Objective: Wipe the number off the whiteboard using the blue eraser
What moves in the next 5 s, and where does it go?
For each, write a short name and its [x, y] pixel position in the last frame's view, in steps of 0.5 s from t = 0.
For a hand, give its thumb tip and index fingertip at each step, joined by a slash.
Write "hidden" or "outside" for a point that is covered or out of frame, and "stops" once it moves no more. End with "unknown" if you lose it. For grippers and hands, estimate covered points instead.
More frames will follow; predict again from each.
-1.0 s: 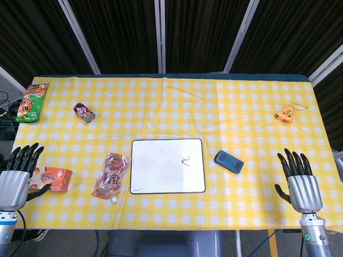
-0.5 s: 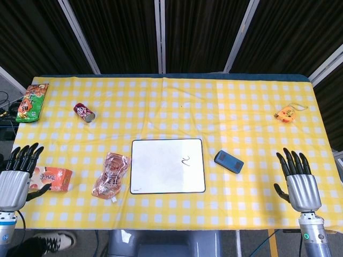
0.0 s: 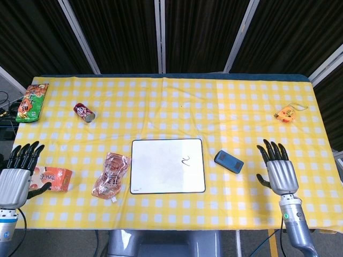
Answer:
blue eraser: [229, 162] [229, 162] [229, 162] [228, 160] [229, 158] [229, 157] [229, 157] [225, 153] [206, 155] [182, 165] [174, 167]
right robot hand: [257, 175]/[257, 146] [230, 175]/[230, 148] [229, 174]/[229, 145] [234, 169]/[236, 142] [236, 165]/[237, 141] [233, 164]/[232, 146] [232, 164]/[231, 147] [228, 160]/[228, 143] [210, 162]/[209, 145] [188, 171]/[184, 154] [180, 173]/[175, 156]

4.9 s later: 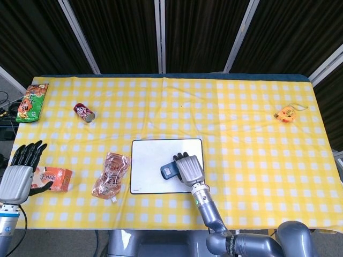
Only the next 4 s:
blue eraser: [174, 169] [175, 162] [193, 154] [185, 164] [184, 167] [196, 157] [214, 148] [237, 158] [251, 163]
right robot hand: [180, 175]/[175, 157] [181, 169]/[177, 152] [197, 162]/[195, 144] [190, 171]/[187, 154] [190, 174]/[185, 156] [202, 164]/[197, 147] [218, 156]/[217, 139] [240, 166]/[241, 148] [254, 171]/[256, 154]

